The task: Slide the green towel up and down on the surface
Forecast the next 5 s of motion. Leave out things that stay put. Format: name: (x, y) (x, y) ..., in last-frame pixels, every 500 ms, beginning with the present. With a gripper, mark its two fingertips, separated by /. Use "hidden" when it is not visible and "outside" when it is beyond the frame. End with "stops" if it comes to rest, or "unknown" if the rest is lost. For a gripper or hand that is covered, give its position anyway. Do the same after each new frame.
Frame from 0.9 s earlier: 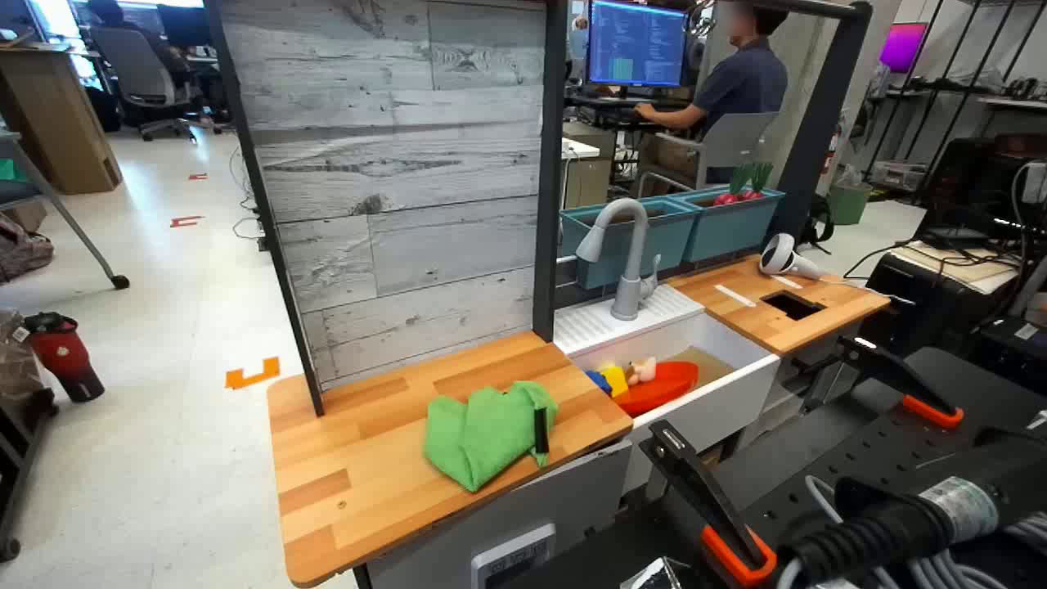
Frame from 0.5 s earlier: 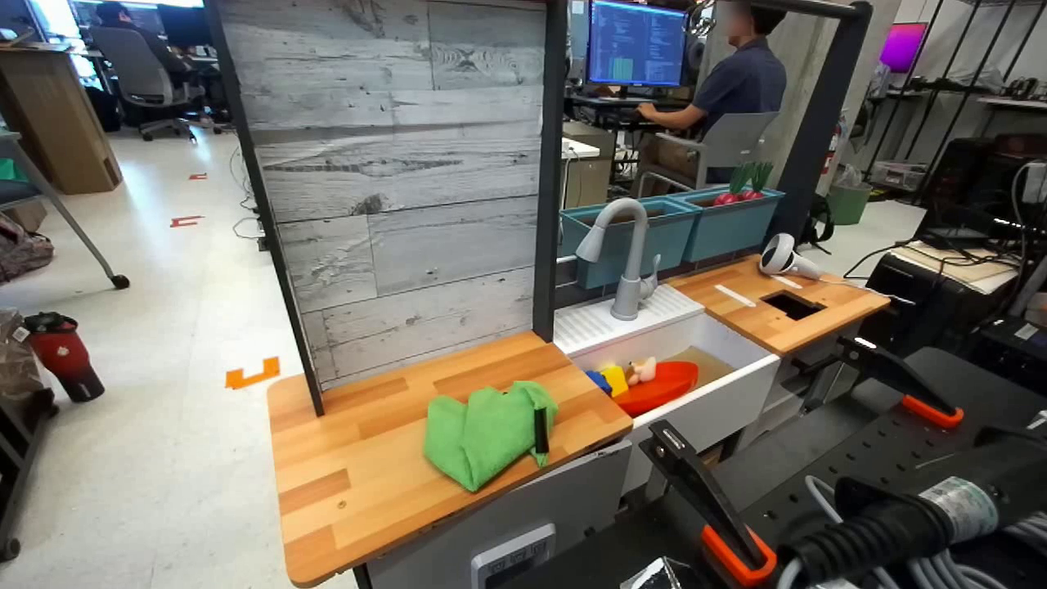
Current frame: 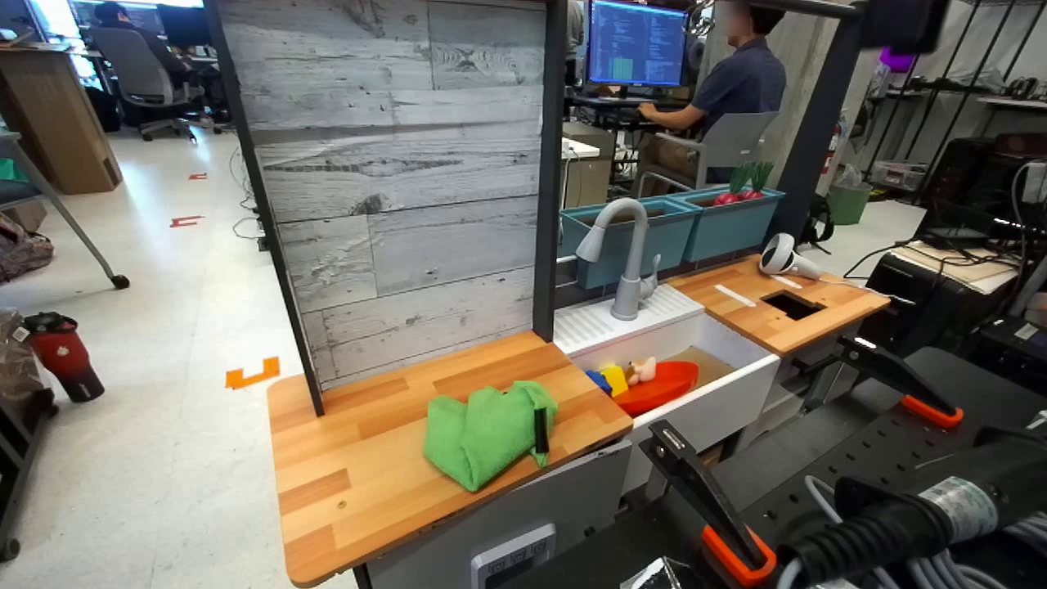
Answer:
green towel: (487, 434) (487, 434) (487, 434) (487, 434) (487, 434) (487, 434) (487, 434) (487, 436) (478, 430) (461, 404) (460, 380)
gripper: (915, 54)/(891, 47) (784, 177)/(735, 199) (729, 189)/(662, 209) (644, 289)/(574, 313) (588, 381)/(522, 412) (580, 390)/(515, 421) (560, 376)/(495, 403) (543, 415)/(478, 447) (518, 423)/(456, 453) (497, 401)/(436, 425) (504, 365)/(445, 379)

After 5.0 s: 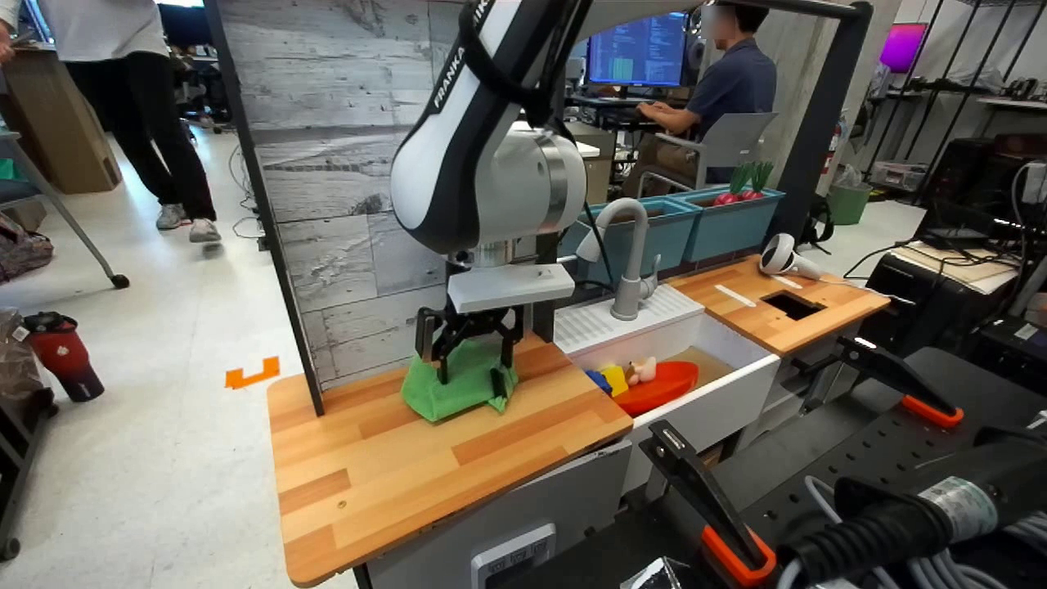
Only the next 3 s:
green towel: (460, 380) (465, 381) (473, 382) (508, 388) (517, 398) (526, 408) (532, 414)
gripper: (504, 365)/(445, 379) (532, 371)/(476, 384) (536, 376)/(480, 389) (570, 389)/(516, 403) (598, 402)/(541, 417) (593, 396)/(532, 412) (591, 395)/(528, 413)

